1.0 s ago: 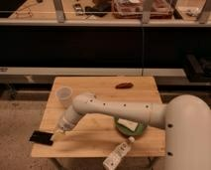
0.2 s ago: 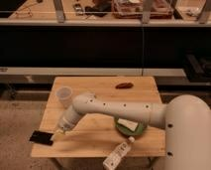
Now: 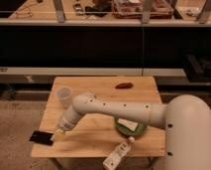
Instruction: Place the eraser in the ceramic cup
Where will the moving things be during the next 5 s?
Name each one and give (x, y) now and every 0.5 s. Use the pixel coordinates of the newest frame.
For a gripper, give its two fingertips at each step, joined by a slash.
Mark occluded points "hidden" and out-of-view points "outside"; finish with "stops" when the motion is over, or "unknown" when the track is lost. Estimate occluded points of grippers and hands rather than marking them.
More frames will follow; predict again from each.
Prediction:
robot's right gripper: (56, 130)/(53, 142) (56, 130)/(53, 142) (56, 130)/(53, 142) (56, 130)/(53, 142) (57, 125)/(54, 138) (57, 123)/(54, 136) (57, 123)/(54, 140) (59, 126)/(56, 150) (57, 126)/(51, 149) (52, 128)/(47, 151) (48, 137)/(46, 146)

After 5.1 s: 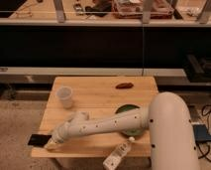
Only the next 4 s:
black rectangular eraser: (41, 141) (58, 125) (69, 113) (76, 103) (83, 93) (75, 87) (62, 90) (61, 90) (61, 90)
robot's right gripper: (47, 138)/(46, 144) (61, 128)/(60, 129) (83, 122)/(83, 124) (89, 113)/(88, 114) (88, 97)/(88, 98) (80, 90)/(80, 91) (68, 93)/(68, 95) (69, 89)/(64, 98) (73, 85)/(64, 101)

